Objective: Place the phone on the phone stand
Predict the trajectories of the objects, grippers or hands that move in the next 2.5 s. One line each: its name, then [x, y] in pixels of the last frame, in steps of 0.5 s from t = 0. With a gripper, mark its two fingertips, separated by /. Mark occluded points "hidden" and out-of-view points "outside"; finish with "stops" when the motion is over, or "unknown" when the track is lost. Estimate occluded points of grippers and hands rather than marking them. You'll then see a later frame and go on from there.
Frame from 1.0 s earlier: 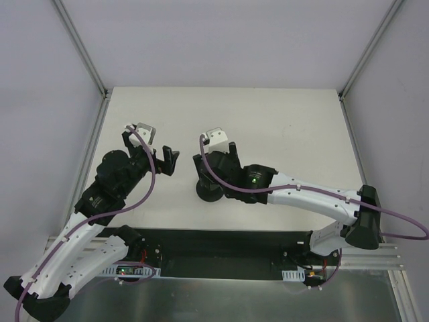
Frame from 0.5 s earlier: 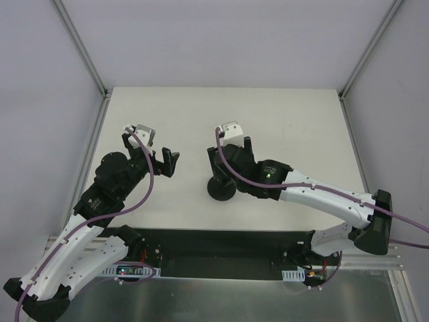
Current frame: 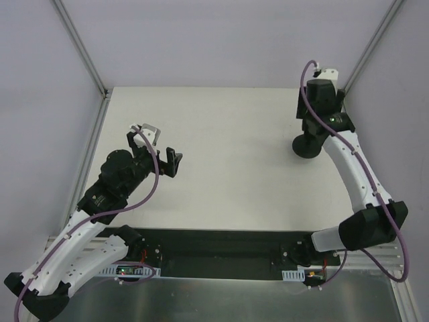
black phone stand with round base: [310, 140] [310, 130] [309, 120] stops
robot's right gripper: [307, 109]/[330, 111] [316, 93]/[336, 96] [315, 89]/[334, 94] [316, 88]/[333, 96] [315, 88]/[338, 96] [297, 135]/[321, 142]

